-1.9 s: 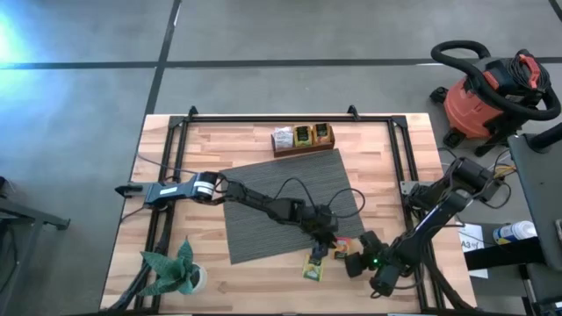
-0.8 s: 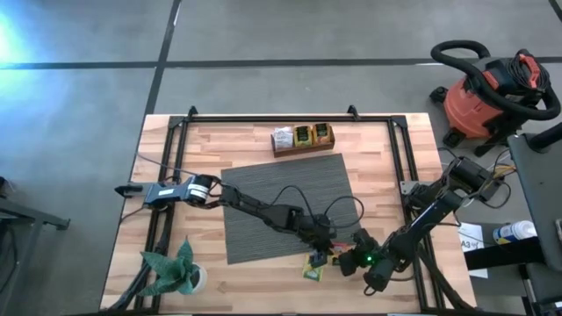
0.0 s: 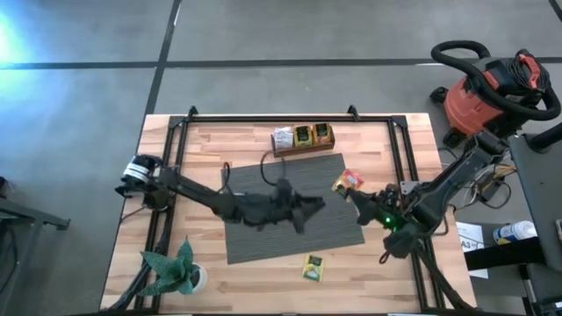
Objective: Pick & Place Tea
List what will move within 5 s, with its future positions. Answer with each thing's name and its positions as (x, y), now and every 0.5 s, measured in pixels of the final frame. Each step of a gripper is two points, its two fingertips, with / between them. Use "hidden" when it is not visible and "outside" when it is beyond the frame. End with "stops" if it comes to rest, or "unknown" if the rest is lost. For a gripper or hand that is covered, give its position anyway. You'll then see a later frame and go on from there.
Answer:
orange and red tea packet: (348, 183) (343, 177) (339, 172) (335, 170) (332, 169) (326, 173) (320, 176) (316, 178) hidden hidden hidden
robot's left gripper: (323, 200)/(326, 204) (323, 191)/(324, 194) (325, 180)/(327, 182) (324, 181)/(327, 184) (328, 176)/(330, 179) (329, 176)/(329, 176) (327, 175)/(327, 176) (294, 194)/(294, 194) (284, 207)/(284, 207) (293, 209)/(293, 209) (295, 215)/(295, 215)
robot's right gripper: (349, 189)/(349, 189) (343, 178)/(343, 178) (338, 179)/(338, 179) (339, 173)/(339, 173) (334, 174)/(334, 174) (333, 175)/(333, 175) (329, 186)/(332, 183) (339, 212)/(342, 205) (324, 211)/(325, 201) (302, 220)/(301, 210) (297, 219)/(297, 211)

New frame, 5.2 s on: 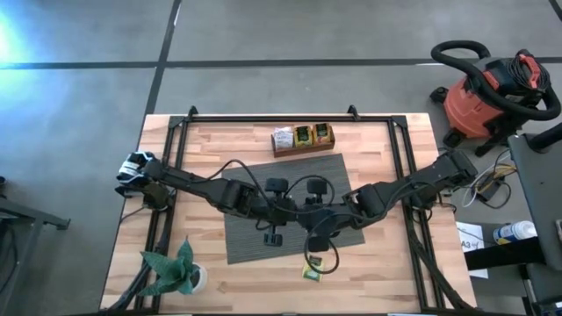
orange and red tea packet: hidden hidden hidden hidden (313, 211) (306, 217) (302, 221) (301, 223) (302, 226) (311, 232) (313, 230)
robot's left gripper: (294, 216)/(294, 216) (294, 218)/(294, 218) (294, 217)/(294, 218) (292, 209)/(293, 215) (280, 199)/(282, 204) (283, 211)/(283, 215) (294, 219)/(294, 224) (295, 225)/(295, 226) (295, 226)/(295, 226) (307, 230)/(307, 230) (307, 230)/(307, 230)
robot's right gripper: (296, 218)/(296, 211) (295, 222)/(295, 213) (299, 217)/(299, 217) (302, 217)/(302, 217) (317, 207)/(317, 207) (314, 213)/(314, 213) (307, 218)/(307, 218) (307, 218)/(307, 218) (316, 227)/(318, 218) stops

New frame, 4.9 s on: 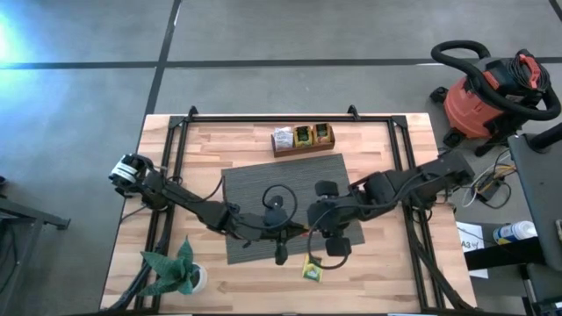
orange and red tea packet: (313, 231) (313, 229) (312, 224) (311, 212) hidden hidden hidden (321, 131) stops
robot's left gripper: (308, 230)/(308, 230) (308, 230)/(308, 230) (308, 226)/(309, 227) (299, 210)/(303, 219) (279, 190)/(283, 197) (273, 147)/(278, 151) (272, 141)/(277, 144) stops
robot's right gripper: (316, 230)/(314, 222) (315, 226)/(315, 221) (318, 221)/(318, 221) (317, 198)/(317, 198) (324, 151)/(324, 151) (331, 125)/(331, 125) (326, 134)/(326, 134) (318, 131)/(318, 131) stops

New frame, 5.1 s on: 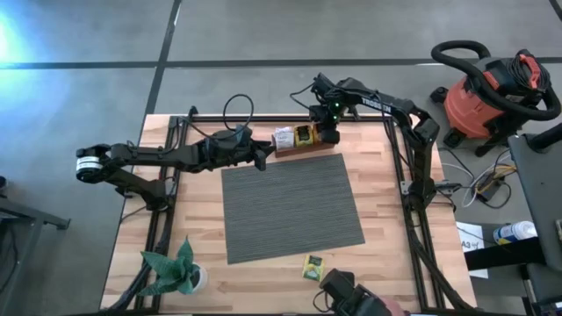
robot's left gripper: (271, 143)/(276, 146) (271, 143)/(276, 146) (271, 143)/(275, 146) (271, 143)/(275, 146) (272, 149)/(276, 154) (268, 161)/(270, 168) (273, 178)/(273, 184) (283, 217)/(285, 225) (302, 250)/(304, 259) (309, 269)/(311, 278) (307, 270)/(309, 278)
robot's right gripper: (321, 133)/(321, 133) (320, 135)/(320, 135) (322, 134)/(322, 132) (322, 129)/(323, 124) (323, 148)/(324, 145) (316, 181)/(318, 178) (328, 232)/(330, 228) (330, 261)/(331, 258) (326, 263)/(329, 257) (324, 260)/(327, 254) (324, 259)/(328, 254)

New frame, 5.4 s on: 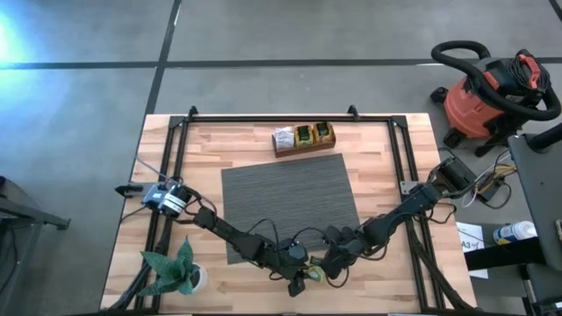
yellow and green tea packet: (316, 269) (316, 266) (317, 263) (318, 265) (311, 217) (306, 167) (303, 136) stops
robot's left gripper: (306, 269)/(309, 277) (307, 264)/(310, 272) (310, 260)/(312, 268) (310, 261)/(312, 269) (297, 224)/(302, 232) (263, 190)/(269, 197) (246, 156)/(252, 160) (245, 138)/(251, 140) stops
robot's right gripper: (323, 261)/(326, 256) (319, 262)/(322, 258) (323, 258)/(324, 257) (325, 261)/(325, 261) (321, 230)/(321, 230) (308, 162)/(308, 162) (311, 134)/(311, 134) (310, 134)/(310, 134) (308, 137)/(308, 137) stops

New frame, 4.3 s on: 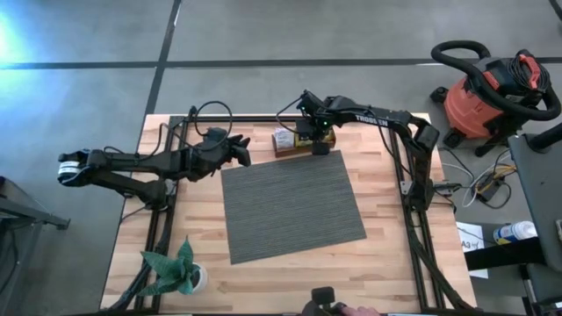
robot's left gripper: (243, 135)/(249, 137) (243, 135)/(249, 137) (243, 135)/(249, 138) (243, 135)/(249, 138) (252, 145)/(257, 149) (231, 146)/(236, 151) (218, 156)/(223, 160) (228, 165)/(229, 170) (227, 171)/(228, 175) stops
robot's right gripper: (308, 137)/(308, 137) (308, 141)/(308, 141) (310, 140)/(310, 140) (308, 141)/(308, 135) (311, 137)/(313, 130) (337, 146)/(340, 140) (353, 150)/(356, 145) (352, 166)/(353, 160) (351, 172)/(351, 167) (350, 179)/(351, 175) (351, 190)/(350, 185)

